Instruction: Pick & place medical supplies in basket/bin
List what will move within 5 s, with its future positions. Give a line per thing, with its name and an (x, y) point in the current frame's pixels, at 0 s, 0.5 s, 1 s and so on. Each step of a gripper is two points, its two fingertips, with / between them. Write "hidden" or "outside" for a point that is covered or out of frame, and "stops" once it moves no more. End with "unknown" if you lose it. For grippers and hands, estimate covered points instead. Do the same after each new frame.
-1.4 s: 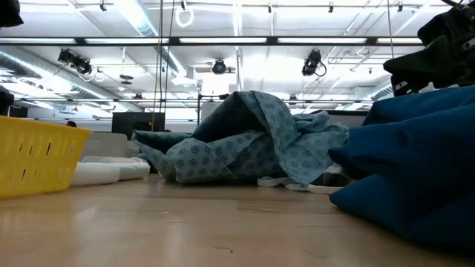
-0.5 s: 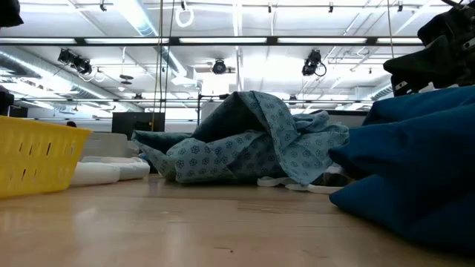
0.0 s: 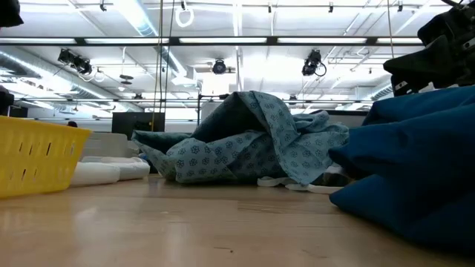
robot's left gripper: outside outside outside outside outside outside (123, 62)/(116, 38) (122, 77)/(129, 55) (129, 71)/(127, 48) (132, 70)/(129, 45) (134, 73)/(130, 50)
robot's right gripper: (385, 66)/(385, 66) (385, 66)/(385, 66) (383, 67)/(383, 67) (378, 68)/(378, 68) (381, 65)/(381, 65) (378, 62)/(378, 62) (370, 66)/(370, 66) (367, 74)/(367, 74) (368, 72)/(368, 72) (368, 68)/(368, 68) (370, 74)/(370, 74)

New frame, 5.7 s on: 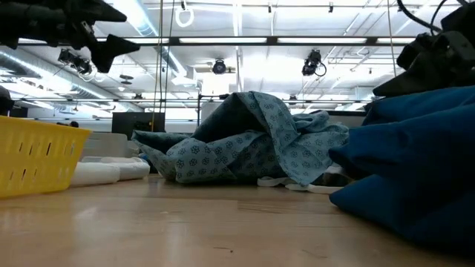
robot's left gripper: (140, 48)/(128, 21) (154, 67)/(145, 42) (159, 96)/(158, 79) (159, 136)/(165, 131) (166, 157)/(179, 149) (179, 149)/(194, 142) (191, 152)/(208, 145) (160, 161)/(175, 160) (172, 149)/(188, 146) (174, 151)/(185, 151) (168, 170)/(176, 174)
robot's right gripper: (373, 91)/(364, 107) (359, 65)/(346, 82) (330, 72)/(321, 79) (332, 87)/(325, 89) (332, 92)/(327, 92) (337, 98)/(331, 97) (339, 100)/(332, 98) stops

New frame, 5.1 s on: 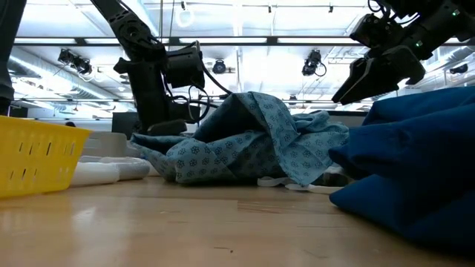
white gauze roll: (160, 168) (167, 156) (181, 118) (174, 67) (125, 37) (69, 37) (21, 61) (7, 98) hidden hidden hidden
yellow plastic basket: (37, 156) (37, 156) (37, 156) (37, 156) (37, 156) (37, 156) (37, 156) (35, 156) (29, 156) stops
robot's left gripper: (169, 170)/(175, 173) (173, 169)/(174, 170) (194, 121)/(195, 121) (181, 63)/(181, 61) (138, 35)/(135, 31) (74, 39)/(68, 33) (19, 69)/(12, 64) outside outside (15, 135)/outside (98, 116)/(87, 110)
robot's right gripper: (340, 102)/(333, 100) (340, 101)/(333, 100) (341, 101)/(333, 100) (333, 86)/(326, 89) (320, 34)/(310, 49) (312, 56)/(302, 69) (311, 55)/(301, 68) (314, 63)/(303, 74) (317, 70)/(306, 80) stops

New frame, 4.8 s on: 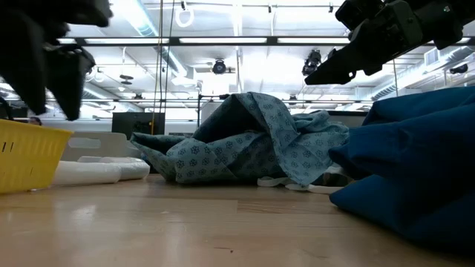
white gauze roll: (83, 174) (83, 174) (83, 174) (80, 173) (88, 172) (119, 107) (31, 23) hidden hidden hidden hidden
yellow plastic basket: (27, 156) (27, 156) (27, 156) (19, 156) stops
robot's left gripper: (78, 117)/(50, 111) (108, 134)/(111, 131) (96, 158)/(102, 158) (83, 178)/(84, 184) (96, 178)/(96, 179) (134, 119)/(134, 119) (75, 15)/(72, 12) outside outside outside outside
robot's right gripper: (318, 70)/(306, 80) (320, 75)/(308, 84) (323, 80)/(309, 87) (323, 80)/(309, 87) (323, 79)/(309, 87) (321, 76)/(308, 84) (317, 64)/(304, 75) (313, 56)/(301, 68) stops

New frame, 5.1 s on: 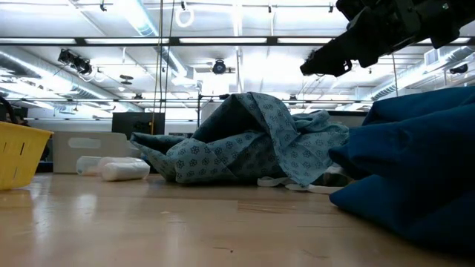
robot's left gripper: outside outside outside (207, 61)/(198, 47) (189, 90)/(183, 79) (179, 113)/(174, 101) (173, 123)/(170, 112) (149, 116)/(139, 99) (151, 150)/(149, 141) (142, 142)/(142, 139) (130, 168)/(132, 167)
robot's right gripper: (314, 55)/(301, 67) (314, 50)/(300, 61) (314, 48)/(300, 60) (316, 55)/(302, 68) (310, 83)/(292, 96) (307, 95)/(292, 105) (314, 102)/(298, 113) (320, 110)/(304, 120) (321, 112)/(304, 122) (323, 115)/(306, 125) (324, 117)/(307, 126)

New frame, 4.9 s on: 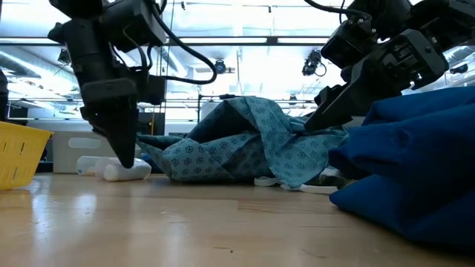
white gauze roll: (128, 171) (129, 171) (131, 170) (130, 170) (122, 168) (111, 165) (80, 88) (49, 10) (14, 65) (1, 96) hidden
pinkish translucent bottle: (116, 168) (113, 168) (111, 168) (103, 168) (98, 167) stops
clear plastic bottle: (96, 165) (96, 165) (96, 165) (97, 165) (109, 166) (128, 166) stops
robot's left gripper: (130, 167)/(131, 166) (130, 168)/(133, 168) (133, 155)/(135, 157) (132, 168)/(136, 173) (121, 171)/(122, 175) (107, 168)/(107, 169) (127, 88)/(126, 87) (63, 12)/(56, 7) outside outside outside
robot's right gripper: (324, 117)/(307, 126) (325, 118)/(307, 127) (326, 119)/(308, 128) (327, 121)/(309, 129) (328, 122)/(310, 130) (327, 121)/(310, 130) (323, 116)/(306, 126) (317, 108)/(301, 118) stops

